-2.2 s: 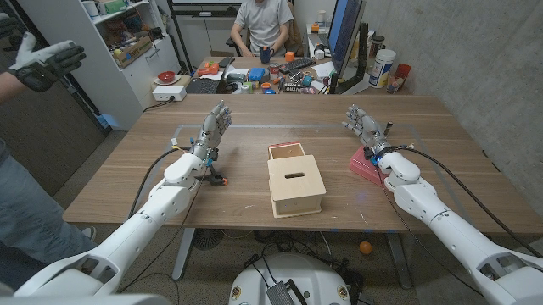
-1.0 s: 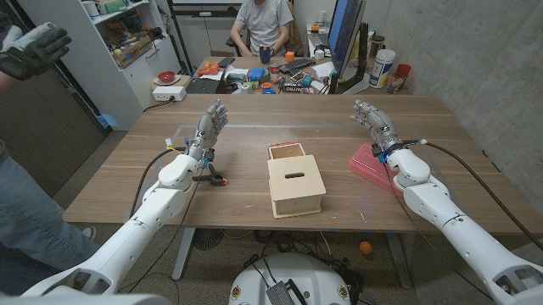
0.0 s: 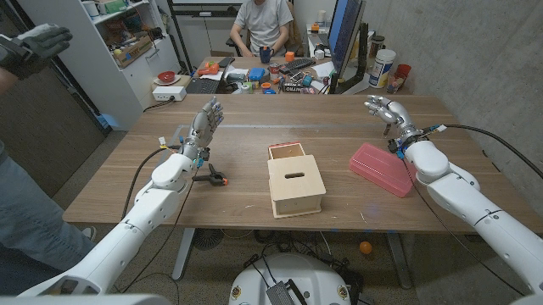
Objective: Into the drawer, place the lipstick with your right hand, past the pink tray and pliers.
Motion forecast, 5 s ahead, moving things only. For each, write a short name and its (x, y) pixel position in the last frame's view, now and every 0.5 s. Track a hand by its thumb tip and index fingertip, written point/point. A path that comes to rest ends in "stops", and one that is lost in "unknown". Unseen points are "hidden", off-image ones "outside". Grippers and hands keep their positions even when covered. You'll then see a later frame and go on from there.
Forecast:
left robot hand: (215, 97)/(220, 103) (215, 97)/(220, 103) (215, 98)/(220, 105) (214, 101)/(219, 108) (213, 104)/(219, 111) (212, 106)/(217, 113) (212, 107)/(217, 114) (213, 108)/(218, 117) stops
right robot hand: (369, 112)/(365, 103) (371, 105)/(374, 96) (376, 105)/(380, 93) (380, 108)/(382, 95) (383, 113)/(384, 99) (385, 117)/(386, 104) (385, 120)/(386, 108) (384, 122)/(384, 113) (383, 125)/(385, 115) (383, 127)/(384, 118) (384, 128)/(383, 122)
gloved human hand: (24, 36)/(59, 25) (24, 35)/(61, 24) (52, 42)/(75, 31) (68, 56)/(89, 39) (80, 68)/(103, 47) (87, 71)/(111, 53) (90, 78)/(115, 61) (93, 80)/(118, 64) (96, 83)/(121, 69) (100, 85)/(123, 74) (106, 86)/(123, 80)

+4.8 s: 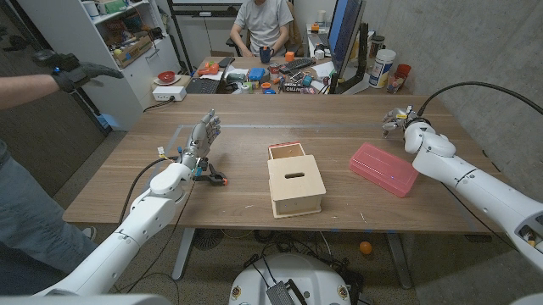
small dark lipstick: (388, 129) (388, 129) (387, 128) (386, 125) (383, 119) (380, 115) (376, 113) (369, 112) (362, 112) (350, 115) (331, 119)
right robot hand: (384, 127)/(384, 120) (385, 129)/(383, 123) (386, 130)/(383, 126) (387, 128)/(382, 125) (386, 123)/(381, 120) (383, 119)/(378, 116) (379, 117)/(374, 114) (372, 116)/(367, 112) (366, 115)/(360, 111) (353, 117)/(347, 114) (335, 119)/(330, 116)
gloved human hand: (103, 85)/(123, 76) (109, 88)/(124, 85) (110, 87)/(121, 88) (99, 78)/(110, 79) (78, 68)/(90, 69) (59, 61)/(72, 60) (49, 57)/(62, 55) outside outside outside outside

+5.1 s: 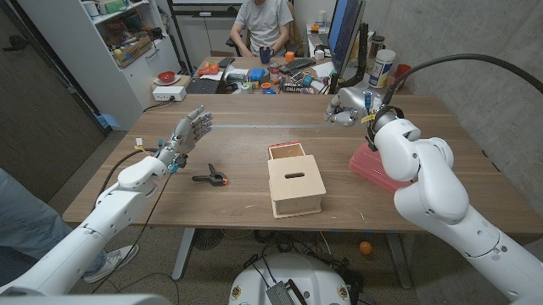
small dark lipstick: (327, 120) (310, 124) (299, 127) (292, 130) (285, 134) (279, 138) (277, 143) (279, 147) (281, 150) hidden hidden
right robot hand: (332, 119)/(326, 117) (314, 123)/(309, 120) (303, 127)/(297, 124) (296, 131)/(290, 128) (289, 134)/(283, 132) (283, 138)/(277, 136) (281, 143)/(275, 140) (283, 147)/(277, 145) (283, 151)/(279, 146) (281, 152)/(281, 145) (278, 152)/(280, 145)

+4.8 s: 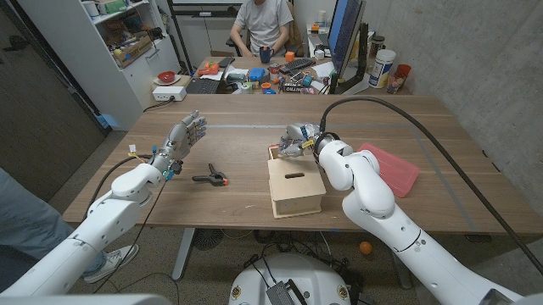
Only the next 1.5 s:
right robot hand: (280, 152)/(281, 145) (275, 151)/(278, 144) (282, 124)/(285, 116) (291, 121)/(288, 107)

